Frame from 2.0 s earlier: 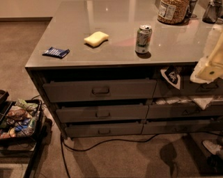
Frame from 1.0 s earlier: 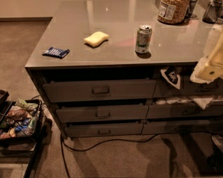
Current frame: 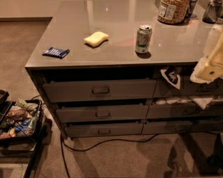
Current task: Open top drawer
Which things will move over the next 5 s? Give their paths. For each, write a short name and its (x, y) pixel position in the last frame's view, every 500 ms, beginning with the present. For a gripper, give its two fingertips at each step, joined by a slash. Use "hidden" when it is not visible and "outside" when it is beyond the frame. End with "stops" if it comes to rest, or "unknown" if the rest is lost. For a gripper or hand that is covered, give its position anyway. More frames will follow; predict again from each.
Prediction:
white robot gripper with yellow fingers: (192, 79)/(216, 0) (192, 79)/(216, 0) (192, 79)/(216, 0) (192, 79)/(216, 0) (191, 76)/(210, 2) (189, 70)/(201, 5) (186, 64)/(192, 8) (187, 65)/(192, 8) (190, 72)/(204, 4) (192, 79)/(216, 0) (192, 79)/(216, 0)

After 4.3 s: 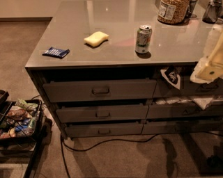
white robot gripper with yellow fingers: (192, 79)/(216, 0) (192, 79)/(216, 0) (192, 79)/(216, 0) (194, 82)/(217, 1) (200, 90)/(219, 5) (206, 98)/(222, 9) (207, 100)/(222, 10) (202, 102)/(221, 12) (211, 114)/(222, 23) (177, 104)/(194, 21) (143, 95)/(164, 19)

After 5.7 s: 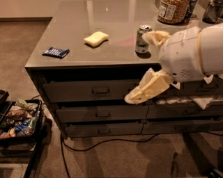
white robot gripper with yellow fingers: (126, 100)/(144, 36) (124, 107)/(141, 47) (122, 115)/(138, 57) (120, 122)/(134, 66) (118, 125)/(129, 73) (118, 128)/(126, 77) (119, 129)/(126, 78) (119, 127)/(126, 79) (122, 125)/(129, 80) (124, 126)/(130, 81) (123, 123)/(131, 78)

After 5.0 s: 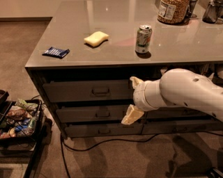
white robot gripper with yellow fingers: (123, 123)/(131, 78) (121, 121)/(130, 78) (118, 117)/(127, 74) (120, 115)/(128, 73) (121, 115)/(126, 72) (120, 116)/(126, 75) (120, 120)/(130, 82) (119, 119)/(128, 80) (116, 113)/(125, 76) (114, 110)/(122, 74) (113, 112)/(122, 78)

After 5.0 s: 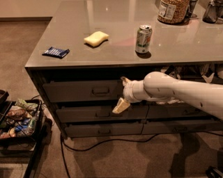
white robot gripper with yellow fingers: (113, 112)/(122, 78) (113, 110)/(120, 75) (111, 107)/(118, 73) (111, 106)/(118, 73) (111, 107)/(120, 74) (112, 107)/(121, 75) (114, 109)/(123, 76) (114, 108)/(123, 76) (114, 106)/(123, 74) (114, 105)/(123, 73) (114, 100)/(123, 71)

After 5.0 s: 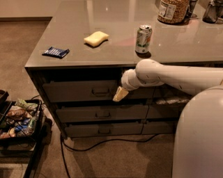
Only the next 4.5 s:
white robot gripper with yellow fingers: (114, 100)/(123, 71) (114, 102)/(123, 73) (114, 99)/(122, 75) (114, 94)/(121, 77) (114, 93)/(121, 77) (115, 91)/(121, 77) stops

